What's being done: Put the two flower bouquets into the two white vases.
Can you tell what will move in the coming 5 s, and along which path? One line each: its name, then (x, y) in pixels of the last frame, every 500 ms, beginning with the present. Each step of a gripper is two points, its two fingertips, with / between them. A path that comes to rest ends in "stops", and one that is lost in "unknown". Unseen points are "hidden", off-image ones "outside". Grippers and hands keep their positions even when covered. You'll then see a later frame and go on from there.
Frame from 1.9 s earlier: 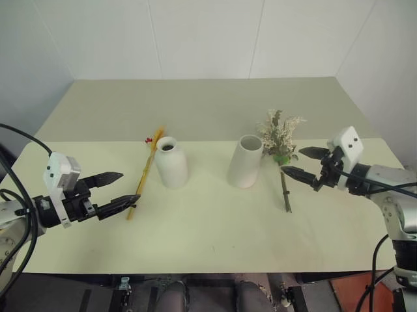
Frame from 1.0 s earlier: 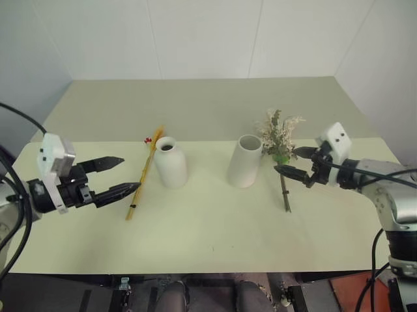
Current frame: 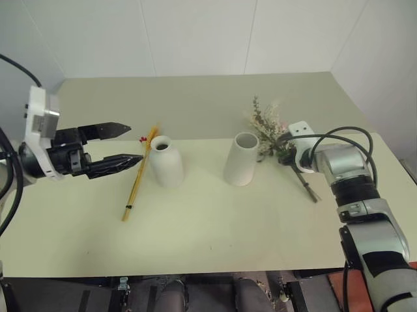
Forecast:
pink rose bouquet with dried foliage: (279, 142) (315, 75) (301, 34) (280, 49) (259, 65) (256, 87) (251, 91) (255, 91) stops
left gripper: (131, 128)/(143, 157) (113, 130)/(126, 155) (114, 123)/(126, 151) (114, 124)/(126, 151) (115, 124)/(126, 151) (109, 128)/(123, 151) (81, 165)/(108, 175) (117, 183)/(129, 184) (107, 179)/(115, 181) (97, 176)/(102, 177) (109, 175)/(114, 176)
right gripper: (284, 157)/(279, 160) (300, 105)/(296, 107) (285, 44)/(281, 45) (263, 70)/(259, 71) (241, 97)/(237, 98) (259, 126)/(244, 135) (267, 144)/(261, 170) (271, 141)/(270, 170) (274, 142)/(271, 171) (277, 143)/(273, 171) (279, 143)/(274, 171)

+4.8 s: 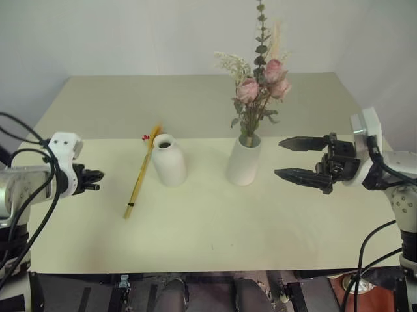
yellow wheat bouquet with small flowers: (143, 170) (143, 170) (138, 165) (114, 127) (108, 39) (137, 41) (162, 51) (176, 67) (176, 58) (182, 55) (188, 70)
left gripper: (100, 173)/(104, 174) (123, 178)/(127, 180) (136, 179)/(140, 181) (113, 150)/(116, 151) (119, 73)/(121, 75) (144, 80)/(147, 82) (162, 93)/(164, 95) (165, 110)/(168, 112) (169, 100)/(171, 102) (176, 99)/(178, 100) (173, 107)/(180, 111)
right gripper: (278, 144)/(274, 172) (280, 143)/(274, 171) (281, 142)/(275, 170) (286, 141)/(278, 167) (301, 136)/(289, 162) (301, 141)/(290, 169) (302, 144)/(291, 172) (302, 142)/(291, 170) (301, 139)/(289, 167) (298, 137)/(287, 164) (299, 137)/(286, 163)

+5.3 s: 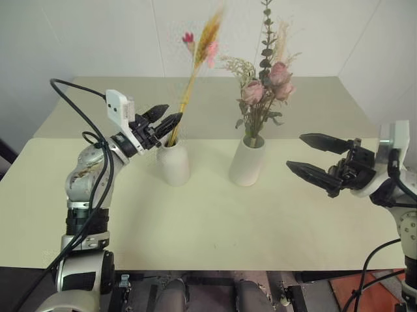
yellow wheat bouquet with small flowers: (192, 78) (195, 79) (190, 78) (192, 77) (194, 77) (197, 77) (195, 77) (193, 77) (188, 73) (168, 70) (162, 83)
left gripper: (169, 105)/(182, 114) (139, 114)/(161, 123) (169, 108)/(181, 118) (172, 108)/(179, 119) (171, 112)/(173, 125) (171, 116)/(176, 129) (194, 110)/(201, 123) (188, 107)/(195, 115) (182, 106)/(188, 110) (174, 108)/(178, 110) (170, 118)/(179, 126)

